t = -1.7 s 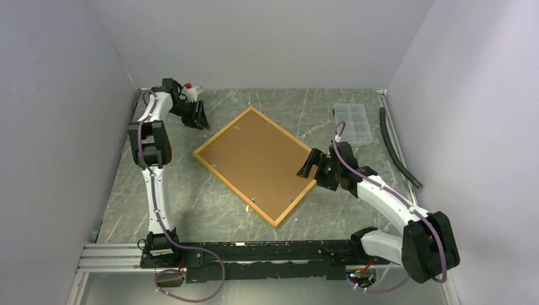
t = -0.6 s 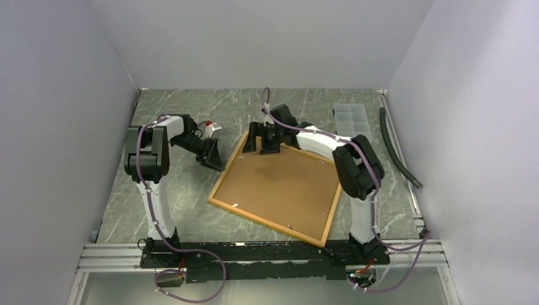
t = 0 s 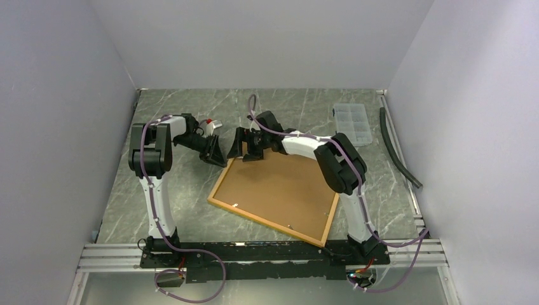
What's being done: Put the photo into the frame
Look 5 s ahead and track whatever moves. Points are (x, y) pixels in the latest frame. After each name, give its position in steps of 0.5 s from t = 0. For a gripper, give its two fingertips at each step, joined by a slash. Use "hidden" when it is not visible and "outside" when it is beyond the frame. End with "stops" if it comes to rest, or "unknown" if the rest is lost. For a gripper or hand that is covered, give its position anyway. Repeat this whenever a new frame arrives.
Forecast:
robot's left gripper: (225, 165)/(227, 165) (226, 165)/(227, 165) (226, 165)/(227, 165) (226, 165)/(227, 165) (224, 166)/(226, 165) (203, 145)/(210, 144) (191, 145)/(200, 146) (191, 155)/(201, 160) (202, 167)/(208, 192) (205, 176)/(206, 201) (212, 179)/(210, 203)
robot's right gripper: (228, 157)/(243, 160) (227, 154)/(241, 157) (225, 152)/(239, 155) (222, 152)/(237, 155) (228, 156)/(244, 155) (255, 210)/(269, 196) (259, 228)/(268, 216) (261, 218)/(262, 218) (243, 189)/(249, 183) (267, 219)/(274, 211) (263, 217)/(266, 214)

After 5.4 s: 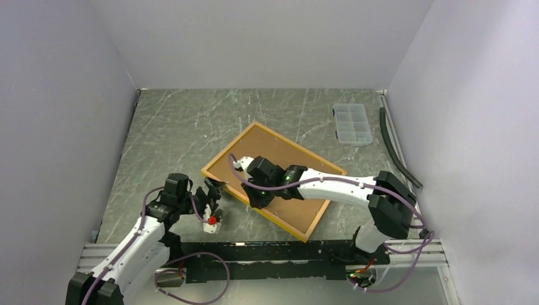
yellow wooden picture frame: (276, 176) (273, 174) (272, 171) (273, 169) (274, 173) (274, 174) (273, 174) (273, 174) (273, 173) (270, 170) (269, 167)
robot's left gripper: (225, 184)/(219, 204) (235, 173)/(232, 182) (232, 166)/(230, 174) (229, 165)/(228, 174) (228, 159)/(228, 166) (224, 167)/(223, 179) (219, 175)/(218, 190) (222, 173)/(220, 190) (232, 182)/(225, 200) (235, 173)/(231, 184) (232, 166)/(231, 171)
robot's right gripper: (252, 204)/(255, 202) (247, 199)/(250, 197) (245, 196)/(259, 179) (249, 192)/(262, 172) (266, 202)/(276, 178) (267, 222)/(275, 198) (264, 219)/(268, 212) (267, 219)/(267, 217) (267, 217)/(268, 216) (264, 213)/(264, 212) (259, 205)/(270, 185)

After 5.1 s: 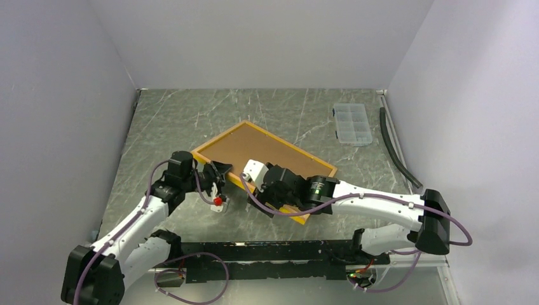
yellow wooden picture frame: (269, 166) (267, 164) (262, 160) (255, 145) (281, 113) (272, 131) (264, 143) (259, 150) stops
robot's left gripper: (232, 166)/(231, 171) (230, 164)/(229, 169) (229, 150)/(227, 170) (211, 122)/(216, 151) (192, 108)/(204, 130) (202, 128)/(211, 143) (196, 151)/(205, 164) (190, 148)/(202, 159) (176, 159)/(192, 160) (173, 155)/(190, 155) (177, 148)/(197, 150)
robot's right gripper: (260, 204)/(271, 184) (263, 205)/(270, 183) (266, 183)/(269, 177) (255, 155)/(259, 150) (287, 102)/(291, 102) (300, 131)/(304, 133) (288, 159)/(292, 162) (291, 160)/(308, 167) (335, 139)/(358, 147) (358, 150)/(380, 161) (348, 147)/(371, 153)

